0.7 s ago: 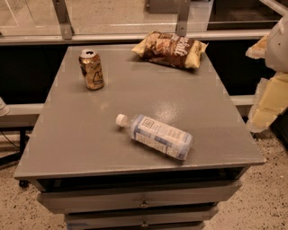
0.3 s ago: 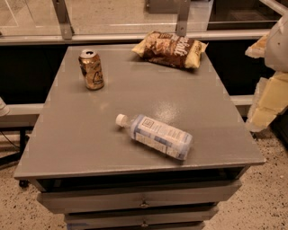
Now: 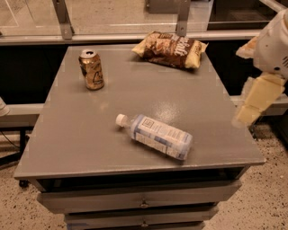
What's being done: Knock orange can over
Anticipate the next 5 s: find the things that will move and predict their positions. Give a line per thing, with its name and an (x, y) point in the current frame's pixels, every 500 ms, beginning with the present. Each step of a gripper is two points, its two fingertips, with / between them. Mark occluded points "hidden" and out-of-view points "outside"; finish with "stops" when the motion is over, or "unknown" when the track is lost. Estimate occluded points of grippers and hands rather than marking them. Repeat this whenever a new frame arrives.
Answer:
orange can: (92, 70) (92, 70) (92, 70) (92, 70) (92, 70) (92, 70) (91, 70) (89, 70) (87, 71) (93, 64) (103, 61)
robot gripper: (236, 124)/(238, 53) (193, 111)/(202, 52) (153, 102)/(171, 53) (135, 99)/(157, 52) (115, 96)/(139, 52) (94, 93)/(120, 52) (84, 89)/(107, 55) (79, 83)/(97, 59) (74, 78)/(88, 63) (81, 72)/(94, 59) (93, 71)/(104, 56)

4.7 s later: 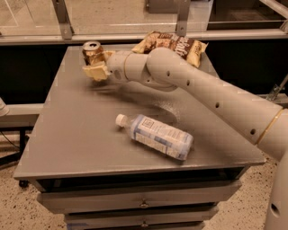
orange can: (95, 61) (107, 61) (119, 61) (131, 64) (140, 69) (144, 73) (143, 79) (140, 84) (138, 85) stops
robot gripper: (84, 69)/(97, 56) (98, 71)/(108, 55) (113, 73)/(119, 55) (127, 77)/(129, 56) (140, 84)/(136, 62) (147, 88)/(140, 66) (148, 93)/(139, 72) (149, 98)/(133, 75) (154, 101)/(127, 71) (157, 104)/(124, 66) (160, 103)/(130, 61)

